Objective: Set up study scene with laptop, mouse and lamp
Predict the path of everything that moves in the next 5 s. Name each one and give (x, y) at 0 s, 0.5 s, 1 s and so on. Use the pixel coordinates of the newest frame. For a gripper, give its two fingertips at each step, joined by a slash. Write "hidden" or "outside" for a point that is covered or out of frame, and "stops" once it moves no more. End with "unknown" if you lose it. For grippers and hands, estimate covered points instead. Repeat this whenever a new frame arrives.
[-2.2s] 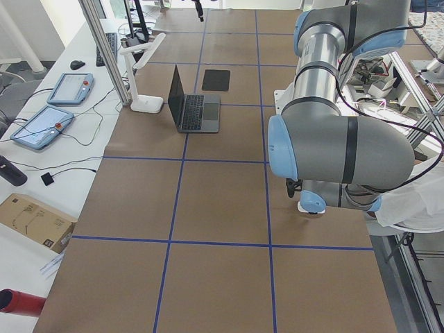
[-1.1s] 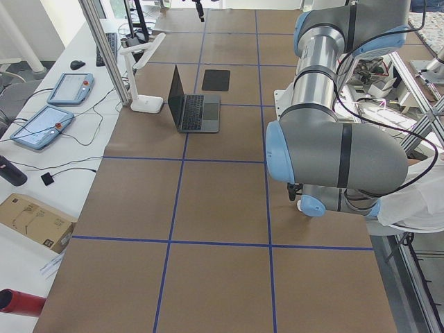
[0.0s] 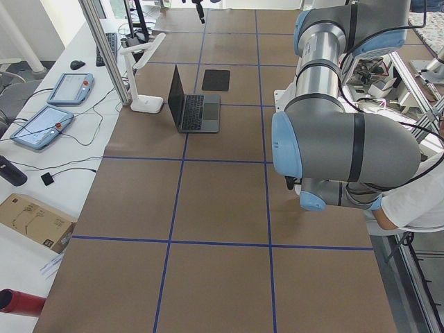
white computer mouse: (307, 190) (301, 175) (291, 161) (277, 148) (263, 132) (250, 114) (239, 98) (226, 85) (216, 77) stops
robot's left gripper: (309, 194)/(307, 182) (304, 179)/(303, 167) (291, 165)/(290, 154) (278, 154)/(278, 143) (263, 138)/(263, 128) (251, 119)/(251, 110) (239, 103)/(239, 94) (225, 89)/(225, 82) (214, 81)/(214, 74) stops

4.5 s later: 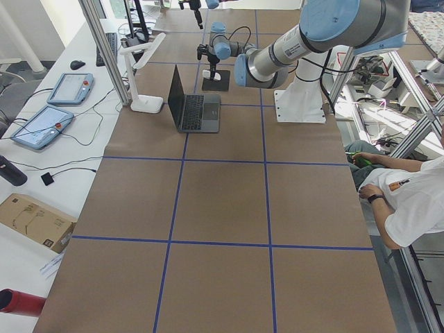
robot's left gripper: (212, 81)/(212, 74) (214, 81)/(214, 75) (218, 83)/(218, 77) (219, 83)/(219, 77) (219, 83)/(219, 76) (218, 80)/(218, 71) (219, 92)/(220, 82) (215, 129)/(220, 115) (208, 180)/(216, 162) (205, 216)/(213, 194) (207, 219)/(213, 197)
robot's right gripper: (201, 30)/(200, 27) (201, 30)/(200, 27) (201, 30)/(200, 27) (201, 30)/(200, 27) (201, 30)/(200, 27) (201, 30)/(200, 27) (201, 30)/(199, 26) (200, 27)/(199, 23) (201, 25)/(199, 20) (201, 13)/(200, 8) (209, 9)/(208, 3)

